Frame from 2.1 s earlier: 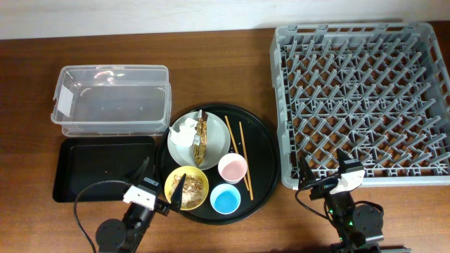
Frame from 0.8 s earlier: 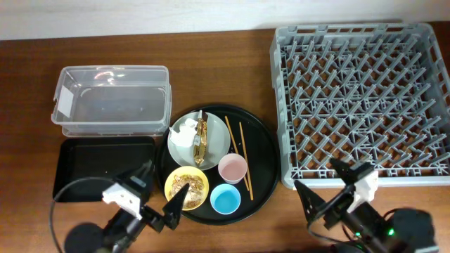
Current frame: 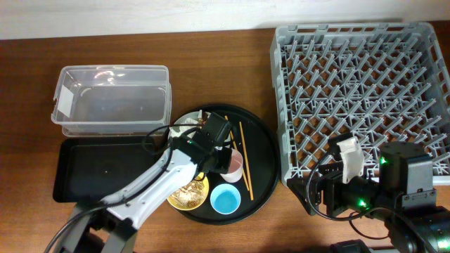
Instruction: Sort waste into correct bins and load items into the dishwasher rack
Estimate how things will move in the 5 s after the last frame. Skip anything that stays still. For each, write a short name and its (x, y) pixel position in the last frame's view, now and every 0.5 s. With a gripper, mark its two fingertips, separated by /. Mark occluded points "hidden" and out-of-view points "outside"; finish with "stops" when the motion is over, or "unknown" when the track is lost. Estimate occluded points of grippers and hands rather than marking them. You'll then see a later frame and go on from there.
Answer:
pink cup: (231, 166) (230, 163) (229, 159) (261, 149) (302, 140) (316, 154) (314, 166) (310, 162) (306, 150) stops
blue cup: (225, 199) (226, 199) (227, 198) (227, 198) (227, 198) (227, 198) (227, 198) (227, 198) (227, 198) (228, 197) (238, 174)
robot's left gripper: (216, 158)/(224, 160) (217, 139)/(217, 139) (224, 153)/(224, 154) (198, 148)/(216, 149) (192, 152)/(212, 151) (192, 152)/(212, 151) (192, 152)/(212, 152) (191, 154)/(212, 153) (191, 155)/(211, 154) (201, 177)/(218, 181) (225, 180)/(225, 180)
robot's right gripper: (289, 182)/(317, 169) (281, 179)/(301, 158) (239, 181)/(241, 163) (297, 170)/(316, 166) (304, 162)/(322, 164) (314, 177)/(333, 177) (312, 186)/(330, 186) (306, 167)/(324, 168) (296, 151)/(324, 154) (301, 157)/(331, 157) (300, 185)/(327, 184)

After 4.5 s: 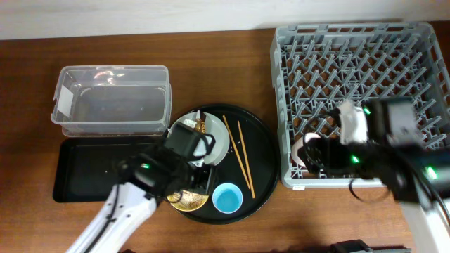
blue cup: (227, 198) (238, 176) (248, 161) (259, 166) (356, 135) (345, 136) (342, 143) stops
yellow bowl: (188, 189) (189, 190) (189, 190) (189, 190) (189, 190) (189, 190) (189, 190) (190, 189) (157, 168) (140, 157) (140, 159)
food scraps: (188, 191) (189, 192) (190, 193) (190, 193) (190, 193) (190, 193) (190, 193) hidden (150, 169) (133, 169) (129, 180)
robot's left gripper: (200, 175)/(217, 180) (222, 184)/(222, 184) (234, 155)/(234, 155) (234, 153)/(235, 159) (210, 153)/(231, 157) (208, 154)/(231, 158) (192, 167)/(224, 173) (212, 192)/(213, 192) (187, 164)/(187, 164) (150, 154)/(150, 154) (143, 153)/(143, 153)
robot's right gripper: (299, 154)/(329, 154) (302, 183)/(329, 183) (262, 177)/(268, 154) (249, 185)/(255, 170) (347, 148)/(367, 155) (336, 133)/(357, 140) (317, 128)/(348, 132) (312, 153)/(345, 149) stops

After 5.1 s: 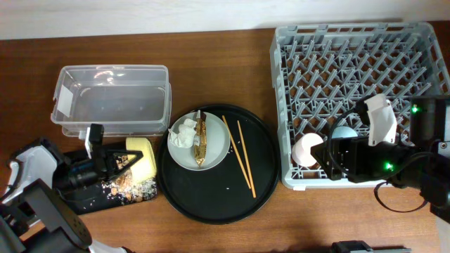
yellow bowl: (141, 160) (141, 155) (148, 156) (182, 173) (217, 188) stops
gold wrapper: (200, 139) (200, 139) (200, 139) (200, 139) (200, 139) (200, 139) hidden (147, 100) stops
robot's left gripper: (143, 153)/(143, 153) (141, 147)/(141, 147) (143, 148)/(143, 148) (206, 179)/(206, 179) (203, 166)/(234, 173) (204, 159)/(206, 160) (173, 120)/(173, 120) (164, 114)/(190, 112) (187, 139)/(187, 139) (122, 89)/(150, 85) (119, 107)/(168, 114)
robot's right gripper: (312, 152)/(344, 148) (312, 151)/(344, 147) (312, 152)/(344, 148) (312, 152)/(344, 149) (311, 153)/(344, 149) (311, 150)/(344, 146) (311, 150)/(344, 146) (311, 152)/(344, 148) (311, 152)/(344, 148) (311, 150)/(343, 146) (328, 127)/(370, 124)

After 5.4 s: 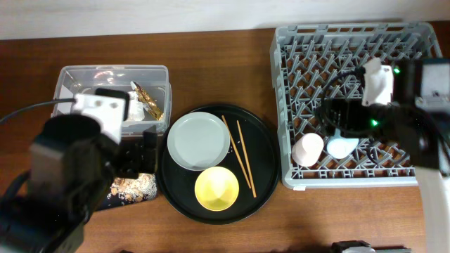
yellow bowl: (217, 188) (217, 188) (217, 188) (217, 188) (217, 188) (217, 188) (221, 183) (272, 130) (342, 78) (339, 91) (319, 103)
robot's left gripper: (102, 122)/(155, 129) (90, 154)/(137, 152) (121, 159)/(159, 160) stops
robot's right gripper: (316, 113)/(355, 114) (296, 114)/(328, 119) (292, 121)/(323, 125) (292, 121)/(323, 125) (287, 120)/(317, 126) (235, 167)/(268, 149) (237, 188)/(247, 187) (294, 135)/(294, 135) (377, 91)/(377, 91) (350, 100)/(350, 100) (274, 111)/(293, 105)

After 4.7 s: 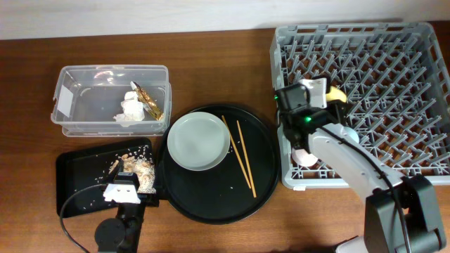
yellow bowl: (325, 97) (314, 108) stops
grey plate: (199, 141) (199, 141) (213, 153) (303, 102) (354, 70) (353, 67) stops
wooden chopstick: (246, 159) (246, 159) (246, 157) (246, 157) (246, 157) (246, 157) (257, 129) hidden hidden hidden hidden
robot's right gripper: (334, 108)/(346, 107) (210, 164)/(229, 161) (234, 144)/(234, 144) (409, 72)/(409, 72) (348, 69)/(371, 67) (231, 162)/(250, 153) (251, 161)/(251, 161) (294, 93)/(303, 93) (233, 164)/(245, 160) (292, 93)/(292, 93) (256, 118)/(261, 116)

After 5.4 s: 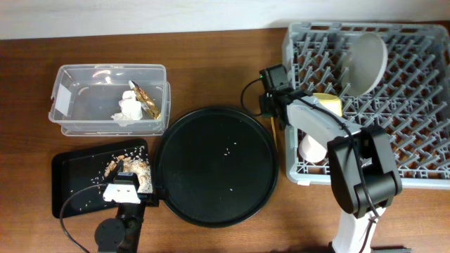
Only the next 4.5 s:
wooden chopstick: (271, 116) (272, 120) (273, 125) (286, 109) (309, 79) hidden hidden hidden hidden hidden
robot's right gripper: (271, 103)/(281, 101) (259, 109)/(271, 106) (267, 110)/(267, 109) (287, 84)/(287, 84) (309, 60)/(309, 60) (279, 84)/(302, 78) (296, 150)/(340, 127) (311, 155)/(346, 153) stops

